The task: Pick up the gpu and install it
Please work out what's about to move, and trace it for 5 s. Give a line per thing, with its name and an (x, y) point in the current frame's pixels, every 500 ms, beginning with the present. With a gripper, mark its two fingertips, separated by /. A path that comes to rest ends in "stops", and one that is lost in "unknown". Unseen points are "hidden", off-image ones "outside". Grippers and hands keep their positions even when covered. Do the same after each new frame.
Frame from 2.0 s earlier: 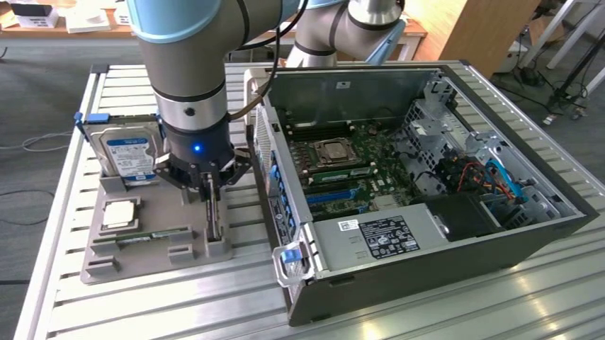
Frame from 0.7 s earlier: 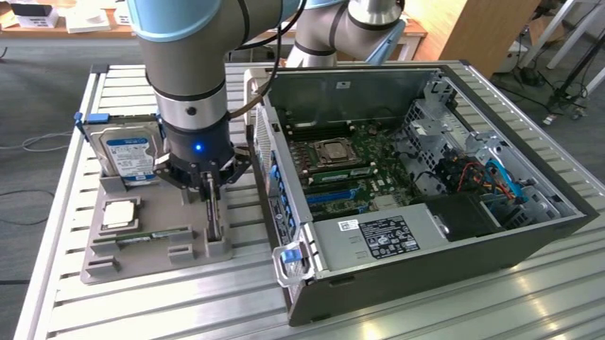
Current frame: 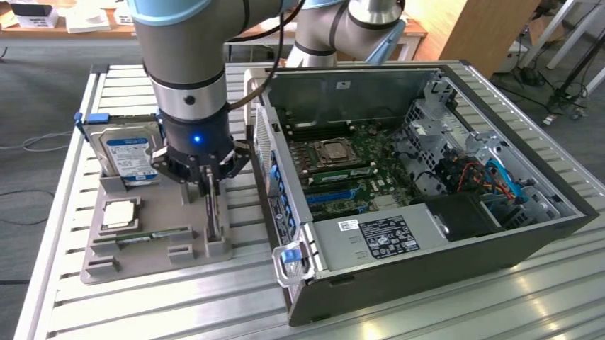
graphics card: (213, 202) (211, 197) (210, 191) (209, 184) (208, 173) (206, 163) (205, 151) (203, 141) (201, 131) (199, 119) (198, 110)
gripper: (217, 189)/(205, 190) (216, 184)/(205, 186) (215, 179)/(204, 180) (214, 171)/(202, 172) (213, 161)/(200, 162) (212, 150)/(198, 151) (210, 141)/(197, 142) (209, 132)/(195, 133) (208, 121)/(193, 122) (206, 109)/(191, 110) (204, 97)/(189, 97)

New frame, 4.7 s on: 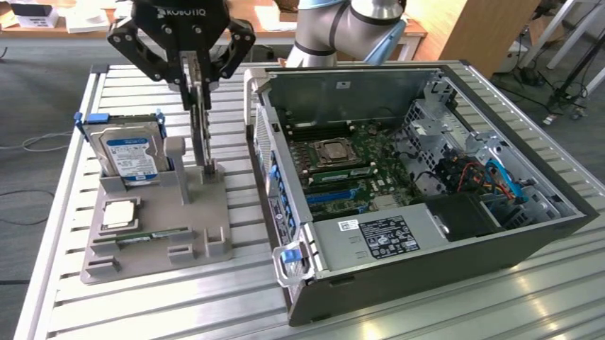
graphics card: (198, 114) (199, 108) (200, 101) (202, 94) (212, 90) (231, 89) (251, 89) (270, 90) (288, 90) (305, 91) (320, 90)
gripper: (205, 104)/(190, 105) (204, 92)/(188, 93) (203, 84)/(186, 85) (205, 84)/(189, 84) (219, 83)/(203, 84) (237, 82)/(221, 83) (255, 81)/(240, 82) (273, 80)/(258, 81) (291, 80)/(277, 80) (308, 79)/(294, 79) (325, 78)/(311, 78)

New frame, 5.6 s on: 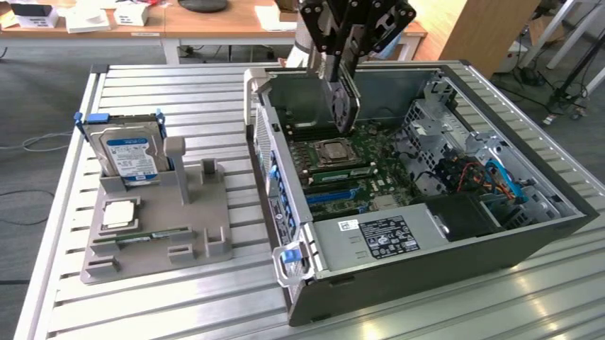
graphics card: (337, 90) (351, 89) (365, 88) (379, 87) (387, 86) (391, 86) stops
gripper: (344, 77)/(331, 77) (360, 76)/(347, 76) (373, 75)/(361, 75) (384, 74)/(372, 75) (392, 74)/(380, 74) (396, 74)/(384, 74) stops

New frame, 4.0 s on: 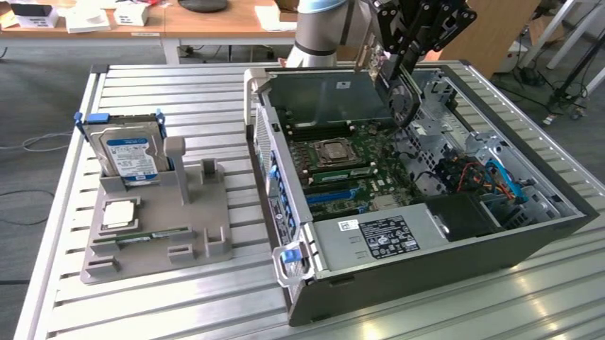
graphics card: (395, 86) (394, 87) (393, 88) (392, 89) (391, 93) (389, 97) (387, 102) (386, 106) (385, 110) (383, 114) (382, 116)
gripper: (400, 73)/(389, 74) (400, 73)/(389, 74) (400, 74)/(389, 74) (398, 78)/(387, 78) (396, 83)/(385, 83) (394, 88)/(383, 89) (392, 92)/(382, 93) (391, 96)/(380, 96) (390, 99)/(379, 99) (388, 103)/(377, 103) (387, 106)/(376, 107)

